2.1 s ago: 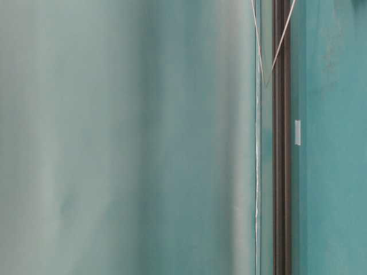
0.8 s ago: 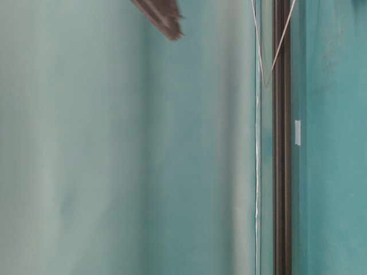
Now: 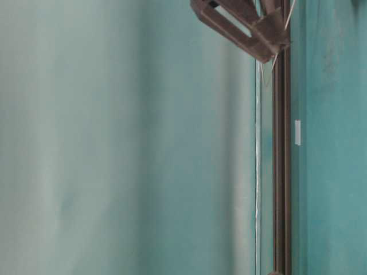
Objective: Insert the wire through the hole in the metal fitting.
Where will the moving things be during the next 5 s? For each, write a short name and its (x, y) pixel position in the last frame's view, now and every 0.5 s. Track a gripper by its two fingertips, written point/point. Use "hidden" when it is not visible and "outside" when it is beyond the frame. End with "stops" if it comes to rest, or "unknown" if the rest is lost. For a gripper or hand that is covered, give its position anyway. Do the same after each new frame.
white wire: hidden hidden hidden hidden hidden hidden hidden hidden (290, 58) (263, 55) (255, 46)
right gripper: (265, 61)/(284, 48) (307, 53)/(330, 40) (338, 50)/(359, 36) (357, 50)/(366, 40) (364, 50)/(366, 43) (366, 47)/(366, 43) (365, 52)/(366, 49) (339, 55)/(344, 51) (285, 51)/(292, 46) (257, 47)/(264, 42) (251, 26)/(258, 21)
left gripper: (274, 272)/(280, 274) (280, 260)/(288, 263) (283, 257)/(292, 260) (284, 257)/(292, 261) (284, 257)/(292, 261) (283, 257)/(292, 261) (283, 258)/(292, 262) (280, 259)/(288, 263) (272, 261)/(280, 265) (270, 261)/(279, 265) outside

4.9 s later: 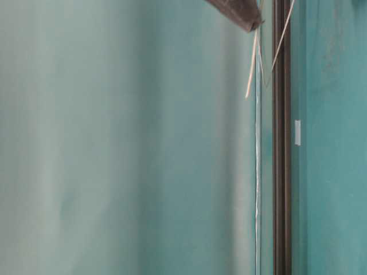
white wire: (255, 48) (256, 41) (315, 33) hidden hidden hidden hidden hidden hidden hidden hidden
right gripper: (251, 31)/(257, 26) (255, 7)/(261, 3) outside outside outside outside outside outside outside outside outside
left gripper: outside outside outside outside outside outside outside outside (338, 267)/(344, 269) (362, 249)/(363, 255) (366, 247)/(366, 253)

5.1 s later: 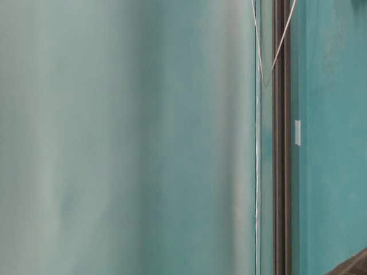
left gripper: (366, 247)/(366, 253) (366, 248)/(366, 254) (366, 248)/(366, 255) (366, 235)/(366, 253) (366, 218)/(366, 249) (361, 202)/(366, 236) (366, 178)/(366, 215) (366, 161)/(366, 201) (365, 163)/(366, 198) (366, 161)/(366, 189) outside

